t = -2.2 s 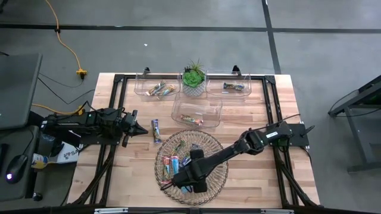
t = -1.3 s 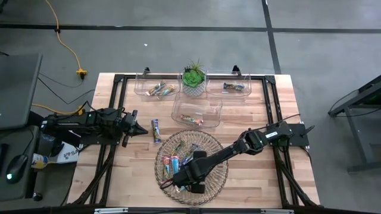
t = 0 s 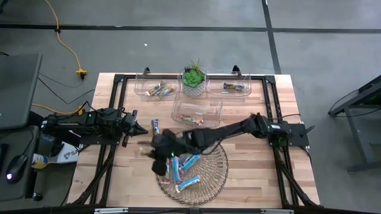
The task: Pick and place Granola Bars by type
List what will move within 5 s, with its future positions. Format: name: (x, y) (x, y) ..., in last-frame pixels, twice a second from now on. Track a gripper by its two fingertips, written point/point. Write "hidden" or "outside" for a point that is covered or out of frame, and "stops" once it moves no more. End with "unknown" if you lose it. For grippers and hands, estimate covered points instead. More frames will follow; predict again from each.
light blue granola bar: (143, 150) (137, 112) (149, 79) (162, 73) (163, 80) (164, 87) (164, 89) (165, 90) (165, 92) hidden (166, 92)
robot's right gripper: (148, 156)/(149, 154) (137, 115)/(138, 113) (149, 84)/(150, 82) (163, 74)/(163, 72) (161, 84)/(161, 82) (166, 88)/(167, 87) (165, 90)/(166, 87) (158, 88)/(160, 84) (150, 90)/(151, 85) (149, 121)/(150, 117) (159, 155)/(161, 150)

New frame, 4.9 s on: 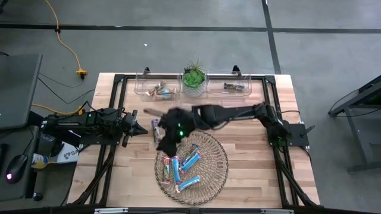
robot's right gripper: (156, 150)/(158, 145) (169, 167)/(172, 161) (182, 181)/(184, 174) (189, 192)/(189, 185) (191, 187)/(191, 180) (190, 186)/(191, 177) (192, 188)/(191, 178) (191, 187)/(190, 177) (193, 189)/(192, 182) (193, 189)/(193, 183) (192, 190)/(192, 186)

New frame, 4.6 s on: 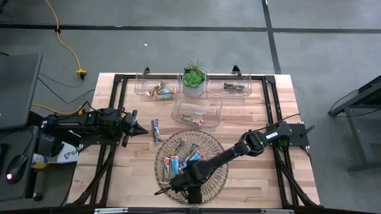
light blue granola bar: hidden hidden hidden (178, 194) (177, 194) (176, 193) (175, 192) (173, 192) (155, 190) (135, 188) (129, 176)
robot's right gripper: (193, 189)/(193, 184) (190, 190)/(190, 187) (177, 197)/(178, 194) (180, 196)/(181, 192) (179, 203)/(180, 194) (178, 200)/(179, 191) (179, 198)/(180, 194) (178, 200)/(179, 197) (164, 197)/(164, 195) (136, 194)/(136, 192) (130, 184)/(130, 183)

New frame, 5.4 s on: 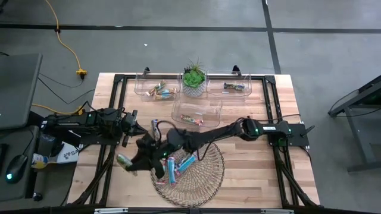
light blue granola bar: (126, 164) (133, 120) (139, 76) (143, 68) (145, 70) (148, 72) (154, 75) (159, 75) (157, 77) (159, 92) (159, 92)
robot's right gripper: (126, 169)/(126, 168) (131, 137)/(131, 134) (139, 83)/(139, 81) (149, 59)/(149, 57) (145, 63)/(145, 62) (146, 75)/(147, 74) (156, 85)/(157, 84) (160, 81)/(161, 81) (158, 81)/(160, 80) (154, 80)/(156, 79) (145, 77)/(146, 76)

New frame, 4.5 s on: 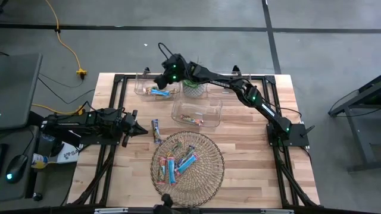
robot's right gripper: (154, 80)/(156, 79) (145, 77)/(146, 76) (141, 82)/(141, 80) (140, 89)/(140, 86) (145, 113)/(144, 110) (151, 143)/(151, 139) (161, 163)/(163, 159) (172, 164)/(175, 161) (179, 163)/(181, 159) (186, 159)/(186, 155) (187, 156)/(186, 152)

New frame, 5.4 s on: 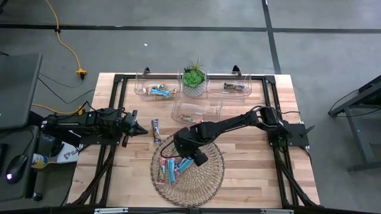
dark blue granola bar: (185, 157) (185, 157) (185, 157) (185, 157) (185, 157) (185, 157) (185, 157) (180, 155) (160, 156) (148, 150) (148, 131)
robot's right gripper: (188, 156)/(184, 150) (187, 156)/(182, 150) (186, 158)/(182, 152) (186, 158)/(183, 153) (186, 158)/(183, 154) (185, 157)/(184, 154) (185, 157)/(184, 155) (182, 158)/(181, 157) (165, 159)/(165, 158) (149, 151)/(149, 150) (148, 137)/(149, 135)

